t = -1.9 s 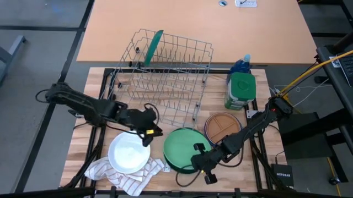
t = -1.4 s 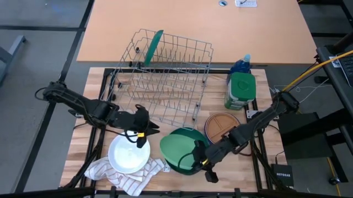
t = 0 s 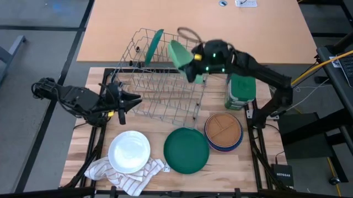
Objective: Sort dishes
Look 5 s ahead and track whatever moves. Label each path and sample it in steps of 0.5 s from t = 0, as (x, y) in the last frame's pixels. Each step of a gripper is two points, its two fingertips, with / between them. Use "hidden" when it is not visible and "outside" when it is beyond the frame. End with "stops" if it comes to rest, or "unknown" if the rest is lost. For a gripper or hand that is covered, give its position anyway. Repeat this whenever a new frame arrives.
light green plate: (184, 61) (178, 50) (174, 47) (172, 46) (170, 46) (170, 45) (168, 44) (168, 47) (168, 50) stops
robot's left gripper: (141, 97)/(142, 100) (139, 90)/(140, 94) stops
robot's right gripper: (179, 69)/(179, 68) (176, 46)/(176, 46) (182, 35)/(182, 35) (178, 38)/(178, 38) (179, 38)/(179, 38) (178, 38)/(178, 39) (176, 38)/(176, 38) (173, 40)/(173, 40) (172, 43)/(172, 43) (169, 50)/(169, 50) (168, 51)/(169, 52)

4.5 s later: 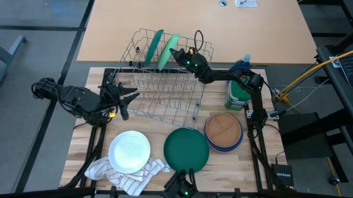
robot's left gripper: (138, 89)/(139, 93) (137, 91)/(138, 94) (137, 91)/(138, 94) (137, 91)/(138, 94) (137, 91)/(138, 94) (136, 91)/(138, 94) (136, 91)/(138, 94) (136, 91)/(138, 94) (136, 92)/(138, 95) (136, 92)/(138, 95) (143, 98)/(145, 101)
robot's right gripper: (169, 50)/(169, 50) (168, 51)/(169, 52) (167, 56)/(168, 57) (166, 59)/(167, 59) (165, 61)/(166, 62) (164, 64)/(165, 64) (163, 68)/(163, 68) (166, 69)/(167, 69) (173, 69)/(174, 68) (179, 82)/(180, 80) (199, 121)/(200, 118)

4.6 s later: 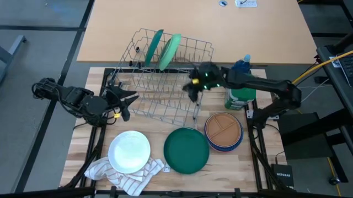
robot's left gripper: (137, 92)/(139, 96) (145, 99)/(147, 102) (149, 103)/(151, 106) stops
robot's right gripper: (182, 90)/(183, 88) (202, 123)/(203, 121) (202, 136)/(202, 133) (210, 157)/(210, 154) (207, 162)/(207, 159) (209, 170)/(206, 163) (205, 166)/(202, 159) (205, 170)/(203, 162) (205, 170)/(202, 162) (201, 168)/(198, 160) (201, 169)/(198, 161)

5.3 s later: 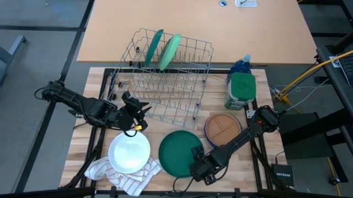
dark green plate: (181, 154) (181, 154) (181, 154) (183, 152) (188, 150) (186, 154) (185, 145) (180, 121) (186, 74) (194, 39) (192, 33)
robot's left gripper: (149, 103)/(151, 107) (149, 103)/(151, 107) (149, 103)/(151, 107) (149, 103)/(151, 107) (149, 103)/(151, 107) (149, 103)/(151, 107) (148, 102)/(150, 105) (141, 96)/(143, 99) stops
robot's right gripper: (199, 171)/(196, 163) (201, 173)/(197, 165) (201, 171)/(198, 163) (199, 168)/(198, 164) (198, 172)/(197, 171) (193, 179)/(193, 178) (196, 168)/(196, 168) (185, 144)/(185, 144) (182, 87)/(182, 86) (188, 50)/(188, 50) (192, 39)/(192, 38)

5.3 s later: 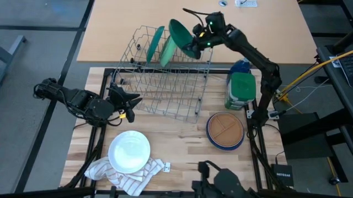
dark green plate: (184, 39) (180, 34) (179, 34) (179, 37) (182, 42) (181, 45) (181, 49) (181, 51) (182, 53) stops
robot's right gripper: (182, 48)/(182, 48) (177, 43)/(177, 43) (174, 40)/(174, 40) (181, 41)/(181, 41) (184, 46)/(184, 46) (182, 49)/(182, 49) (179, 56)/(180, 55) (177, 62)/(177, 62) (177, 65)/(177, 65) (177, 68)/(178, 67) (178, 70)/(179, 70)

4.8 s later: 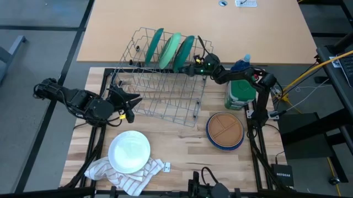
white plate: (129, 152) (129, 152) (129, 152) (129, 152) (129, 152) (129, 152) (129, 152) (129, 152) (131, 152) (137, 152) (145, 151)
striped dish towel: (127, 174) (127, 174) (127, 174) (127, 174) (127, 174) (127, 174) (127, 174) (127, 174) (128, 174) (132, 173) (137, 172)
robot's left gripper: (140, 95)/(142, 98) (140, 95)/(142, 98) (140, 95)/(142, 98) (140, 95)/(142, 98) (140, 95)/(142, 98) (145, 110)/(146, 114) (147, 144)/(147, 147) (134, 161)/(135, 164) (133, 160)/(135, 162) (144, 156)/(146, 159) (163, 148)/(164, 150)
robot's right gripper: (177, 69)/(178, 69) (180, 69)/(180, 69) (180, 69)/(181, 69) (183, 69)/(184, 69) (186, 73)/(187, 72) (182, 104)/(181, 101) (182, 130)/(180, 125) (178, 146)/(176, 141) stops

